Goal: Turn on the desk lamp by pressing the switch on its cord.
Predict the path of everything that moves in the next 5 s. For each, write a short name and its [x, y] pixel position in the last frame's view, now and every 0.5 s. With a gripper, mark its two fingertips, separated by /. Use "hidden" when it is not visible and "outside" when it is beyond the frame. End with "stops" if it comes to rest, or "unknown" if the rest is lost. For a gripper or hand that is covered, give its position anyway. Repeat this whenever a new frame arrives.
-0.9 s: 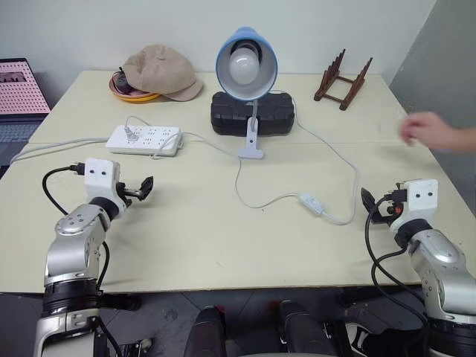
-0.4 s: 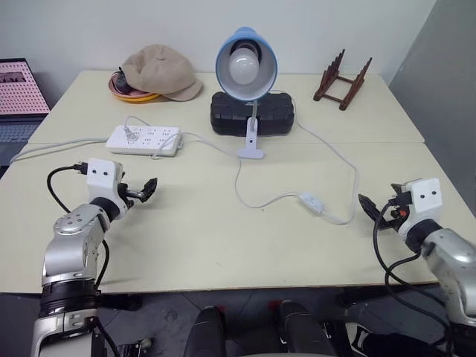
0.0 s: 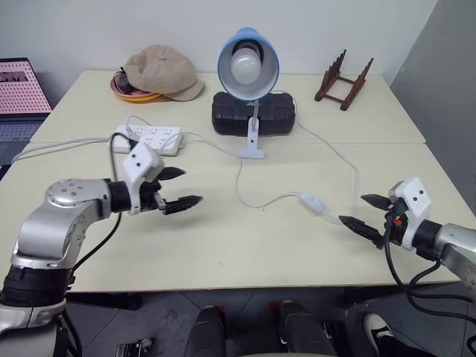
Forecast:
white inline cord switch: [312, 203] [312, 203] [312, 201] [304, 182] [286, 175] [286, 180] [286, 178] [286, 178] [286, 178] [285, 179] [286, 183]
left gripper: [202, 198]/[186, 173] [236, 215]/[231, 181] [243, 220]/[239, 184] [275, 198]/[261, 183] [289, 181]/[278, 182] [290, 173]/[282, 179] [288, 180]/[280, 181] [287, 178]/[280, 180] [286, 175]/[280, 179] [269, 182]/[263, 177] [244, 192]/[235, 175]
right gripper: [338, 216]/[361, 196] [311, 216]/[333, 199] [309, 209]/[321, 200] [303, 190]/[313, 181] [286, 185]/[295, 173] [284, 190]/[293, 177] [285, 188]/[293, 176] [285, 189]/[293, 176] [284, 189]/[292, 176] [286, 191]/[293, 177] [287, 194]/[295, 179]

